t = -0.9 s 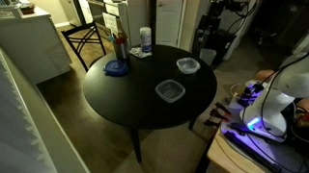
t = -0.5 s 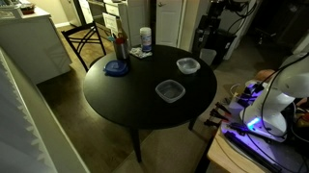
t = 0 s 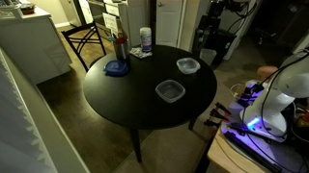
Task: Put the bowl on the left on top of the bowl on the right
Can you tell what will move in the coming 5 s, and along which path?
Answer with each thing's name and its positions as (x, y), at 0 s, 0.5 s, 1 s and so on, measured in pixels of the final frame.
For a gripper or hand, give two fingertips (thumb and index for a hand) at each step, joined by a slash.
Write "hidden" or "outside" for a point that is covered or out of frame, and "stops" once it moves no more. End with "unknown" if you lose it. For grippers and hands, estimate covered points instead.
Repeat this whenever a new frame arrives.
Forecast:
clear plastic bowl: (170, 91) (170, 91) (170, 91) (170, 91) (170, 91) (171, 91) (171, 91) (171, 91) (169, 90) (168, 85) (173, 71)
gripper: (210, 38)/(201, 38) (202, 41)/(192, 42) (183, 57)/(174, 59) (184, 69)/(175, 72) (185, 73)/(177, 77) (184, 76)/(175, 79) (182, 83)/(174, 86) (180, 85)/(173, 88) (177, 85)/(174, 87) (175, 81)/(174, 81) (179, 68)/(178, 68)

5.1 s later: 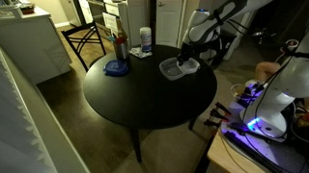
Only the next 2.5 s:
clear plastic bowl: (174, 69) (187, 54) (196, 52) (195, 55) (189, 60) (188, 64)
human hand: (291, 45)/(287, 49) (292, 46)/(288, 50) (282, 50)/(279, 53) (278, 52)/(274, 57) (276, 55)/(271, 59) (279, 51)/(275, 54)
gripper: (181, 66)/(180, 66) (195, 51)/(194, 51) (203, 50)/(202, 50) (202, 52)/(202, 52) (196, 55)/(195, 56) (197, 54)/(192, 55)

